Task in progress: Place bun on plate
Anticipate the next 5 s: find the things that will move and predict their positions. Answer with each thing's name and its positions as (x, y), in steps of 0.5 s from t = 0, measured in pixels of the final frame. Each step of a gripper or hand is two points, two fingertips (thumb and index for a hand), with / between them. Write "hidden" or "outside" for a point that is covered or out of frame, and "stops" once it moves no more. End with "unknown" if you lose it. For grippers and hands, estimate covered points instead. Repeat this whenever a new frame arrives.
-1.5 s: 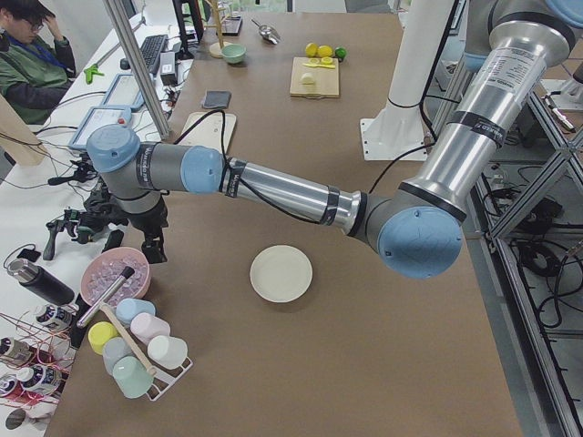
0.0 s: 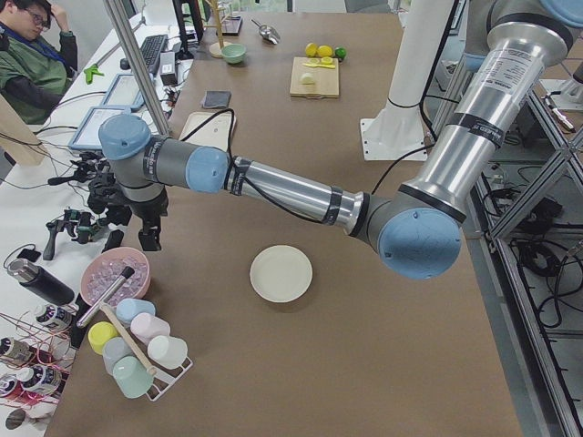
round cream plate: (281, 273) (281, 273) (281, 273) (281, 273) (281, 273) (281, 273) (279, 272) (278, 271) (266, 235) (252, 190) (247, 156)
human hand on the right: (53, 15)/(49, 7) (53, 40)/(49, 38) (53, 66)/(49, 68) (52, 86)/(49, 91) stops
robot's left gripper: (157, 249)/(163, 218) (164, 255)/(171, 224) (183, 270)/(191, 241) (210, 282)/(220, 256) (232, 294)/(242, 270) (249, 299)/(259, 278) (255, 305)/(265, 285) (260, 298)/(262, 293) (255, 281)/(256, 280) (231, 231)/(231, 229) (233, 172)/(233, 171)

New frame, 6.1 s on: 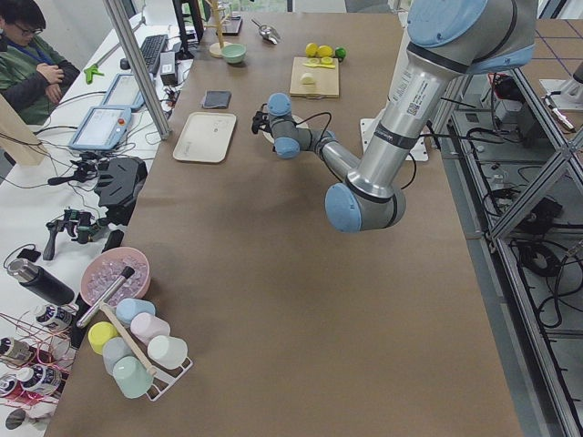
robot's left gripper: (279, 148)/(279, 147) (279, 151)/(284, 139) (249, 157)/(255, 137) (202, 181)/(212, 158) (187, 189)/(200, 166) (187, 191)/(200, 168) (184, 192)/(197, 168) (185, 199)/(198, 175) (186, 201)/(199, 177) (191, 203)/(204, 178) (191, 204)/(204, 180)
robot's right gripper: outside outside (248, 2)/outside (250, 13)/(250, 5) (263, 43)/(264, 35) (284, 62)/(284, 53) (297, 74)/(295, 64) (303, 78)/(300, 68) (306, 79)/(304, 69) (306, 78)/(305, 75) (301, 74)/(301, 72)

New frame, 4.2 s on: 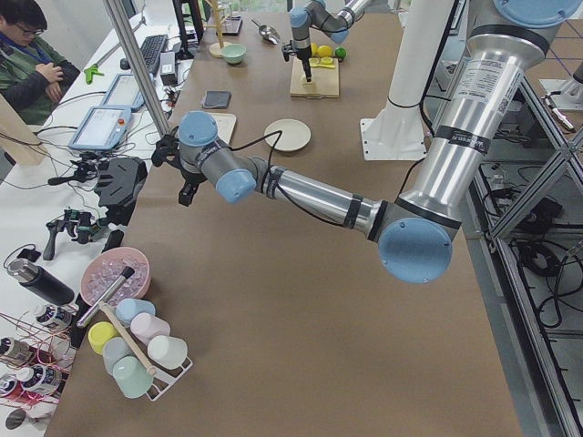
pale yellow bun: (308, 78) (304, 75) (300, 73) (288, 80) (282, 91) (286, 108) (289, 125) (293, 134) stops
robot's left gripper: (188, 202)/(201, 177) (191, 203)/(204, 179) (190, 204)/(203, 180) (192, 202)/(205, 178) (196, 202)/(209, 179) (196, 201)/(209, 178) (196, 202)/(209, 179) (197, 202)/(210, 179) (196, 202)/(209, 178) (189, 205)/(201, 181) (170, 206)/(179, 179)
robot's right gripper: (307, 80)/(304, 70) (306, 77)/(305, 76) (298, 72)/(297, 71) (284, 75)/(284, 74) (277, 92)/(277, 91) (277, 114)/(277, 114) (286, 124)/(285, 123) (292, 126)/(284, 120) (289, 121)/(280, 114) (261, 96)/(255, 89) (239, 49)/(236, 42)

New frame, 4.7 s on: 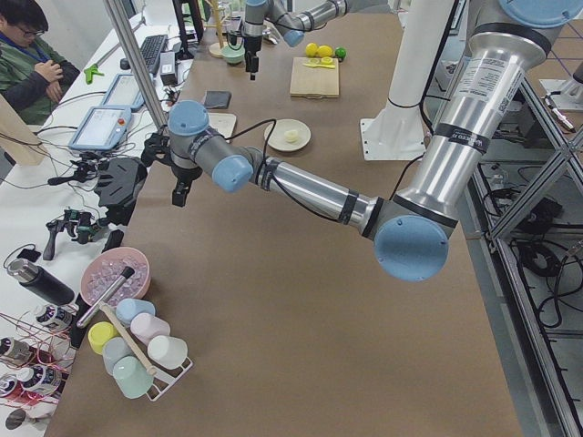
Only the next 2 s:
robot's left gripper: (181, 204)/(192, 179) (167, 210)/(174, 183) (167, 232)/(172, 203) (171, 253)/(173, 224) (174, 273)/(173, 242)
robot's right gripper: (249, 79)/(245, 71) (237, 30)/(235, 23) (246, 9)/(246, 2) (256, 4)/outside (260, 4)/outside

